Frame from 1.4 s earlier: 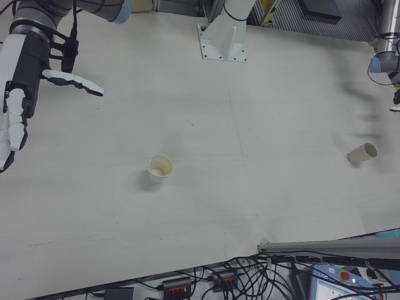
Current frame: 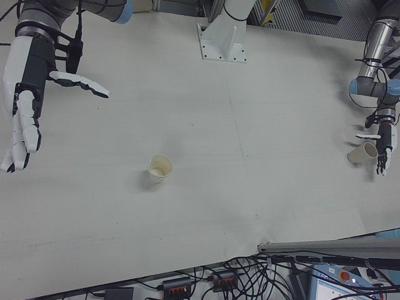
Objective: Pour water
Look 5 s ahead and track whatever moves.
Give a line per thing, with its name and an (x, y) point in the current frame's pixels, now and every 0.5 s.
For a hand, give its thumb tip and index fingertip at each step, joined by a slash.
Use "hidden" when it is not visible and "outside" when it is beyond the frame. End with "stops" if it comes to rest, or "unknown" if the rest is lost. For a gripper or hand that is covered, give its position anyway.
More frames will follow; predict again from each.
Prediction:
beige paper cup: (362, 153) (362, 153) (362, 153) (361, 153) (362, 151) (365, 148) (371, 148) (377, 146) (383, 139) (389, 132) (391, 129)
left robot hand: (109, 96)/(33, 152) (112, 95)/(35, 152) (111, 95)/(34, 153) (110, 96)/(33, 154) (110, 96)/(33, 154) (110, 95)/(34, 154) (112, 95)/(37, 154) (116, 98)/(47, 156) (132, 115)/(82, 170) (148, 133)/(117, 184) (155, 142)/(133, 189)
right robot hand: (356, 136)/(383, 173) (352, 136)/(378, 174) (350, 139)/(373, 172) (347, 143)/(368, 171) (348, 147)/(365, 164) (351, 148)/(364, 158) (357, 147)/(366, 158) (364, 144)/(369, 157) (371, 137)/(376, 150) (377, 130)/(382, 143) (380, 127)/(385, 140)

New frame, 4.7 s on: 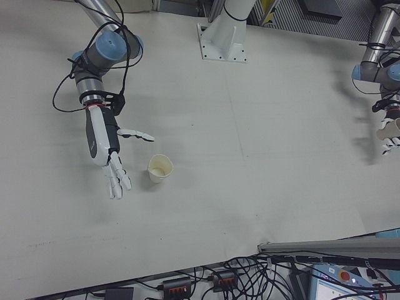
white stacked paper cup: (160, 169) (160, 169) (160, 169) (160, 169) (160, 169) (164, 163) (168, 156) (176, 149) (190, 139) (204, 130) (221, 126)
beige paper cup: (391, 129) (392, 129) (392, 129) (392, 129) (391, 129) (391, 129) (391, 128) (383, 129) (364, 130) (345, 132) (322, 128)
left robot hand: (154, 139)/(130, 189) (156, 143)/(136, 190) (158, 147)/(141, 191) (164, 150)/(148, 192) (170, 153)/(155, 195) (176, 152)/(163, 185) (182, 150)/(172, 172) (191, 145)/(182, 161) (206, 137)/(197, 154) (222, 129)/(212, 147) (237, 126)/(231, 143)
right robot hand: (380, 127)/(385, 140) (380, 127)/(385, 140) (381, 127)/(386, 139) (380, 127)/(385, 139) (380, 127)/(384, 139) (380, 127)/(385, 139) (380, 127)/(385, 139) (371, 127)/(377, 139) (352, 127)/(358, 141) (332, 127)/(339, 142) (309, 123)/(315, 138)

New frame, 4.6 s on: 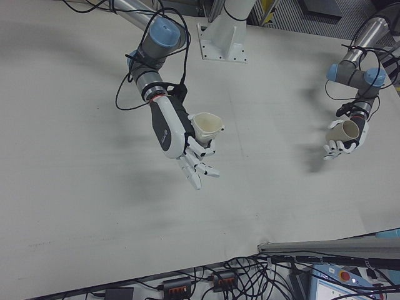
white stacked paper cup: (206, 129) (224, 125) (244, 118) (263, 108) (278, 100) (280, 102) hidden hidden hidden hidden (197, 116)
beige paper cup: (342, 132) (318, 127) (303, 122) (295, 118) (288, 115) (287, 115) (283, 114) (277, 113) (271, 112) (310, 120) (361, 131)
left robot hand: (224, 128)/(214, 146) (239, 125)/(234, 143) (254, 118)/(257, 134) (269, 108)/(282, 123) (279, 101)/(301, 114) (277, 103)/(299, 114) (275, 102)/(298, 110) (273, 100)/(298, 105) (270, 97)/(299, 99) (239, 101)/(261, 114) (200, 106)/(212, 135)
right robot hand: (329, 127)/(336, 142) (306, 122)/(312, 137) (291, 117)/(297, 132) (283, 113)/(288, 128) (277, 111)/(281, 125) (276, 110)/(280, 125) (272, 109)/(277, 124) (266, 108)/(273, 123) (259, 107)/(268, 121) (297, 116)/(306, 130) (347, 128)/(356, 142)

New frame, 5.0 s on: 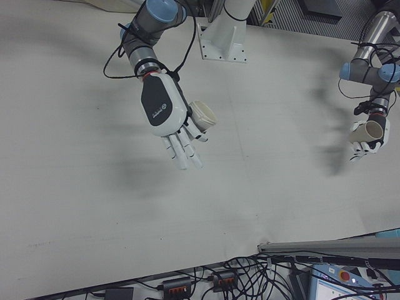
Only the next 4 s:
white stacked paper cup: (197, 116) (169, 166) (141, 216) (118, 257) (116, 257) stops
beige paper cup: (366, 132) (377, 132) (388, 131) (397, 131) (393, 131) (390, 130) (387, 130) (385, 131) (384, 134)
left robot hand: (197, 106)/(208, 137) (179, 120)/(180, 153) (160, 133)/(152, 169) (146, 144)/(130, 182) (150, 142)/(134, 180) (153, 140)/(138, 178) (156, 138)/(142, 177) stops
right robot hand: (352, 129)/(360, 143) (364, 129)/(372, 142) (376, 130)/(383, 142) (386, 131)/(392, 141) (382, 131)/(391, 140) (378, 131)/(389, 140) (374, 131)/(388, 142) (373, 132)/(389, 148) (374, 130)/(397, 153)

